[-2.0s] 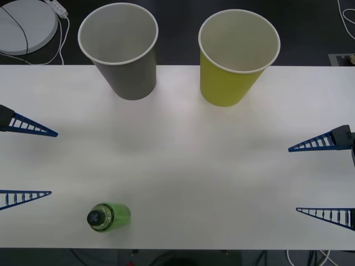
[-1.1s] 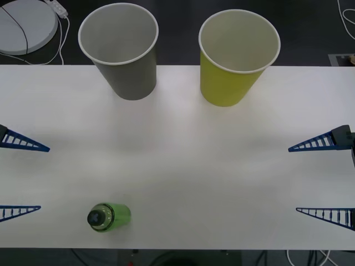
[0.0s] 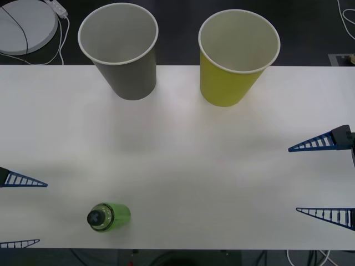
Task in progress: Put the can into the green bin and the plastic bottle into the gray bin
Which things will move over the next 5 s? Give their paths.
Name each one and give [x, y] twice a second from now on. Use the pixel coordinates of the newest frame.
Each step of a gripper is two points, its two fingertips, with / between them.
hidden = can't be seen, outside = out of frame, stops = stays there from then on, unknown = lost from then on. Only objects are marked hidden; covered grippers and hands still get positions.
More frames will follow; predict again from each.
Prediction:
robot's left gripper: [38, 239]/[46, 188] [44, 248]/[52, 198] [56, 250]/[60, 202] [74, 249]/[74, 202] [89, 246]/[86, 201] [106, 244]/[99, 200] [117, 234]/[107, 193] [124, 235]/[113, 194] [126, 233]/[116, 195] [124, 220]/[121, 209] [125, 217]/[122, 207]

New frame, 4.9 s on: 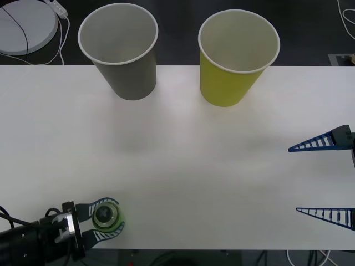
green plastic bottle with black cap: [108, 217] [98, 213] [80, 200] [64, 184] [47, 165] [30, 150] [17, 136] [5, 122] [1, 103] [1, 82] [2, 59]
robot's left gripper: [125, 218]/[122, 208] [115, 215]/[112, 205] [99, 203]/[95, 193] [83, 181]/[78, 172] [67, 158]/[60, 152] [47, 147]/[40, 140] [29, 133]/[21, 126] [12, 113]/[5, 107] outside [4, 65]/outside [12, 47]/[5, 40]

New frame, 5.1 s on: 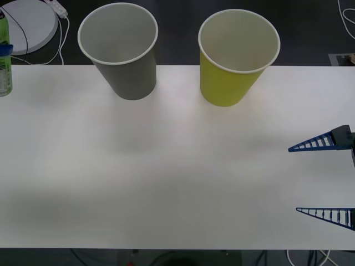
green plastic bottle with black cap: [2, 55] [9, 34] [27, 20] [43, 8] [64, 2] [84, 1] [95, 1] [100, 1] [102, 1] [118, 38] [126, 47]
robot's left gripper: [14, 46]/[8, 39] [31, 26]/[25, 19] [51, 16]/[45, 9] [66, 2]/outside outside outside outside outside outside [130, 3]/outside [126, 6]/outside

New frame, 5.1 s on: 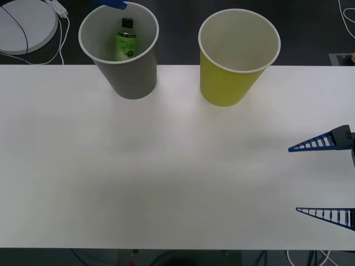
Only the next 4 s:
robot's left gripper: [125, 6]/outside [109, 17]/outside [91, 46]/[73, 13] [71, 75]/[53, 39] [64, 112]/[53, 73] [60, 150]/[57, 102] [50, 171]/[51, 120] [37, 192]/[44, 136] [35, 196]/[43, 140]

